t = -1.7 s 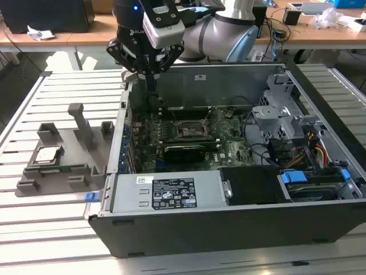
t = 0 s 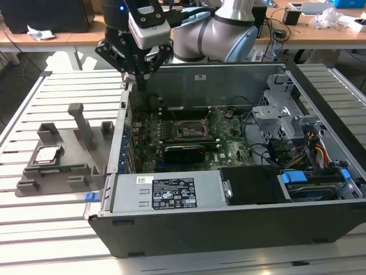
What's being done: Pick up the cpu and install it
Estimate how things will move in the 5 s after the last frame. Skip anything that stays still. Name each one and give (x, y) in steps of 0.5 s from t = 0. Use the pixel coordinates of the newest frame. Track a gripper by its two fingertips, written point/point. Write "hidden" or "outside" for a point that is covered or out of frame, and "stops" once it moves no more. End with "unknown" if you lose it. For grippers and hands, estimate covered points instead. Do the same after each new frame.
gripper: (146, 89)/(146, 89) (140, 90)/(139, 90) (135, 90)/(135, 90) (131, 90)/(130, 90) (125, 90)/(125, 90) (116, 90)/(116, 90) (108, 89)/(108, 89) (101, 89)/(101, 89) (96, 89)/(96, 89) (93, 89)/(92, 89) (90, 89)/(90, 89)

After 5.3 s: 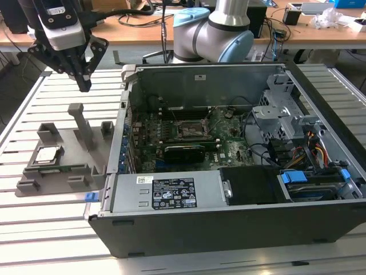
gripper: (89, 89)/(89, 89) (88, 89)/(88, 89) (86, 89)/(85, 89) (84, 89)/(83, 89) (80, 89)/(80, 89) (76, 89)/(75, 89) (69, 90)/(69, 90) (63, 90)/(63, 90) (58, 90)/(58, 90) (56, 90)/(56, 90) (55, 90)/(54, 90)

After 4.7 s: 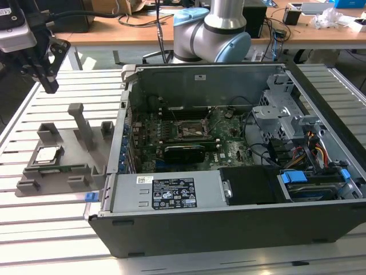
gripper: (56, 90)/(56, 90) (53, 90)/(53, 90) (49, 90)/(49, 90) (43, 91)/(43, 91) (39, 88)/(39, 88) (35, 88)/(34, 88) (26, 88)/(26, 88) (22, 89)/(21, 90) (16, 91)/(16, 91) (12, 92)/(11, 92) (9, 93)/(8, 93)

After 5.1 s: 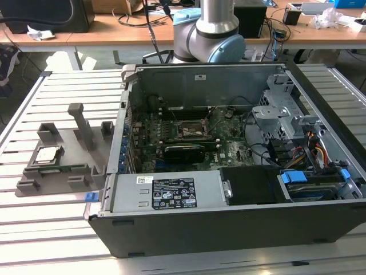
gripper: (8, 93)/(8, 93) (5, 94)/(5, 94) (4, 94)/(4, 94) (4, 94)/(4, 94) (4, 94)/(4, 94) (9, 94)/outside (15, 93)/outside (16, 94)/outside stops

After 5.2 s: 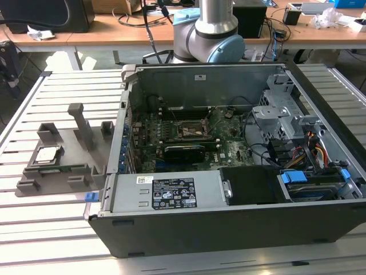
gripper: (18, 95)/outside (18, 96)/outside (18, 96)/outside (19, 97)/outside (19, 97)/outside (20, 98)/outside (20, 99)/outside (21, 100)/outside stops

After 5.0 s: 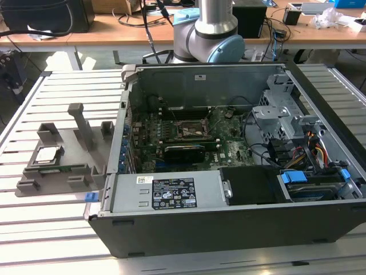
gripper: (22, 102)/outside (22, 103)/outside (23, 103)/outside (23, 104)/outside (24, 105)/outside (24, 106)/outside (25, 107)/outside (26, 108)/outside (26, 109)/outside (27, 110)/outside (28, 111)/outside

